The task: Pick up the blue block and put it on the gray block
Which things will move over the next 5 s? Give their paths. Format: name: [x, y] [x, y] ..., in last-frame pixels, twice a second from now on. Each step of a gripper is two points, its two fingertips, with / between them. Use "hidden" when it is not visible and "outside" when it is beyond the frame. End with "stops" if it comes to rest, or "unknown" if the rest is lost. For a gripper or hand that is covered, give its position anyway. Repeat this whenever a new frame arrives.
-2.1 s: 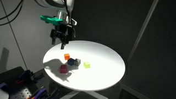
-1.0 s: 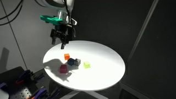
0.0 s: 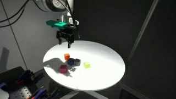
gripper: [69, 48]/[60, 45] [71, 52]/[63, 49] [69, 53]/[63, 49] [68, 55]/[62, 51] [69, 56]/[63, 52] [70, 56]/[64, 52] [70, 57]/[63, 53] [71, 60]/[64, 56] [71, 62]/[65, 59] [72, 62]/[66, 58] [72, 63]/[67, 60]

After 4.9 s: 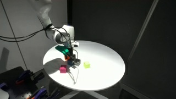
blue block: [71, 62] [71, 62] [71, 62] [71, 62] [71, 62] [71, 58] [70, 54] [73, 50] [74, 52] [76, 54] [77, 56]
gripper: [72, 63]/[67, 59] [72, 64]/[67, 61] [72, 65]/[67, 61] [74, 63]/[68, 60] [73, 64]/[69, 62] [71, 63]/[68, 61] [72, 56]/[69, 54] [74, 52]/[71, 50] [76, 54]/[73, 52] [78, 56]/[75, 54] [79, 57]/[76, 56]

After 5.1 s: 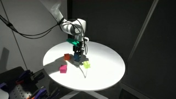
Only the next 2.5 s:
gripper: [79, 58]/[76, 56] [80, 59]/[75, 56] [79, 59]/[74, 55] [77, 54]/[72, 50] [74, 49]/[68, 46] [67, 48]/[61, 45]

